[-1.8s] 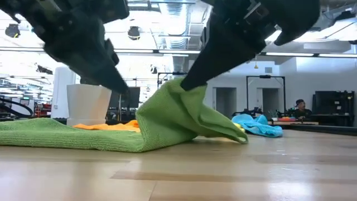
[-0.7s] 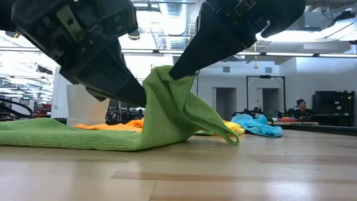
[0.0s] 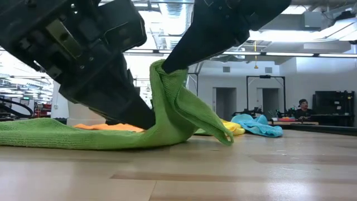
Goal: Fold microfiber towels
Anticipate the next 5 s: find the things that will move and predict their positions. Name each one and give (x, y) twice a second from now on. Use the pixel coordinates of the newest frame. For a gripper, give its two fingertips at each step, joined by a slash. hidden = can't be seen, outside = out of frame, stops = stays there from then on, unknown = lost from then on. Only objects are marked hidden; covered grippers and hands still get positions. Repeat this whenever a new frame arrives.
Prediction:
green microfiber towel: (117, 123) (115, 122) (115, 126) (113, 126) (109, 130) (107, 135) (108, 135) (112, 135) (117, 138) (118, 139) (113, 136)
robot's left gripper: (157, 129)/(157, 129) (156, 130)/(156, 130) (113, 116)/(113, 116) (93, 140)/(93, 140) (98, 139)/(98, 139) (104, 138)/(104, 138) (109, 137)/(109, 137) (109, 137)/(109, 137) (107, 138)/(107, 138) stops
robot's right gripper: (164, 69)/(164, 69) (150, 57)/(151, 58) (147, 76)/(148, 77) (137, 75)/(137, 75) (137, 100)/(138, 100) (129, 128)/(130, 128) (103, 101)/(109, 100) (161, 68)/(159, 71) (225, 138)/(212, 126) (268, 161)/(252, 142) (232, 129)/(231, 127)

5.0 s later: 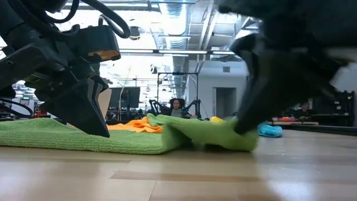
green microfiber towel: (113, 136) (115, 128) (119, 127) (122, 127) (121, 127) (116, 127) (112, 128) (107, 134) (104, 135) stops
robot's left gripper: (105, 140)/(105, 140) (106, 140)/(106, 140) (137, 87)/(137, 87) (151, 122)/(151, 122) (166, 157)/(166, 157) (161, 162)/(161, 162) (103, 96)/(103, 96) (87, 115)/(87, 115) (87, 118)/(87, 118) stops
robot's right gripper: (232, 129)/(231, 127) (162, 80)/(162, 80) (206, 89)/(205, 88) (206, 88)/(206, 88) (195, 82)/(194, 81) (149, 72)/(149, 71) (142, 74)/(142, 73) (127, 84)/(127, 84) (123, 125)/(124, 122) (113, 101)/(118, 92) (219, 138)/(207, 121)

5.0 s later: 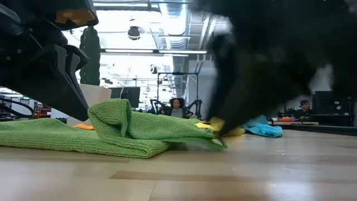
green microfiber towel: (103, 133) (103, 133) (96, 133) (90, 133) (84, 134) (79, 136) stops
robot's left gripper: (87, 119)/(87, 119) (87, 119)/(87, 119) (88, 119)/(88, 119) (88, 119)/(87, 119) (68, 96)/(68, 96) (76, 46)/(76, 46) (55, 50)/(55, 50) (41, 76)/(41, 76) outside outside outside
robot's right gripper: (219, 138)/(207, 121) (213, 149)/(207, 136) (192, 120)/(191, 118) (156, 102)/(155, 97) (141, 91)/(140, 82) (140, 77)/(143, 73) (81, 102)/(91, 99) (78, 88)/(87, 86) (97, 77)/(103, 77) (103, 88)/(109, 86) (103, 88)/(108, 86)

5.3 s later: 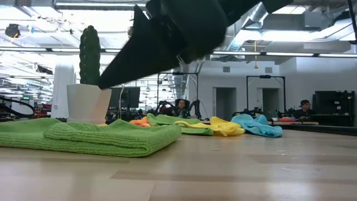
green microfiber towel: (75, 137) (66, 136) (65, 136) (65, 132) (74, 126) (80, 120) (87, 113) (95, 111) (100, 119) (102, 125) (103, 128)
robot's left gripper: outside outside outside outside (38, 86)/(38, 86) (68, 59)/(68, 59) (86, 44)/(86, 43) (101, 48)/(101, 47) (111, 85)/(111, 85) (115, 78)/(116, 75) (113, 84)/(117, 67)
robot's right gripper: (99, 82)/(105, 81) (63, 97)/(71, 95) (56, 138)/(61, 136) (56, 102)/(62, 101) (98, 114)/(103, 112) (107, 119)/(111, 117) (115, 121)/(119, 119) (149, 107)/(152, 104) (160, 111)/(163, 109) (163, 113)/(166, 110) (166, 101)/(169, 99)

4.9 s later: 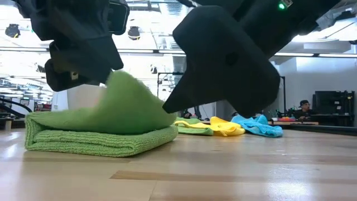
green microfiber towel: (103, 126) (102, 133) (101, 133) (100, 133) (98, 133) stops
robot's left gripper: (116, 83)/(119, 70) (80, 96)/(78, 77) (77, 114)/(75, 107) (63, 137)/(62, 134) (63, 136)/(62, 134) (60, 138)/(58, 136) (61, 137)/(59, 135) (60, 138)/(58, 136) (60, 138)/(57, 136) (64, 102)/(60, 96) (70, 128)/(66, 127)
robot's right gripper: (166, 108)/(169, 105) (128, 59)/(133, 58) (98, 85)/(103, 85) (102, 88)/(106, 88) (99, 93)/(103, 92) (153, 111)/(154, 110) (109, 85)/(112, 85) (120, 118)/(122, 118) (167, 100)/(168, 100) (135, 88)/(138, 88) (163, 123)/(166, 123)

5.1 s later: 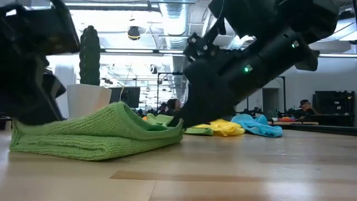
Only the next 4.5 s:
green microfiber towel: (96, 134) (98, 137) (100, 140) (103, 138) (103, 138) (115, 137) (148, 123) (250, 55) hidden hidden
robot's left gripper: (65, 140)/(61, 139) (71, 138)/(67, 136) (73, 122)/(69, 118) (87, 86)/(84, 81) (78, 95)/(76, 93) (75, 97)/(72, 95) (71, 97)/(68, 96) (72, 97)/(69, 95) (77, 97)/(74, 96) (96, 101)/(95, 100)
robot's right gripper: (168, 129)/(170, 128) (116, 83)/(120, 86) (111, 138)/(115, 137) (159, 78)/(164, 82) (136, 123)/(147, 124) (146, 149)/(150, 148) (165, 100)/(166, 101) outside outside outside

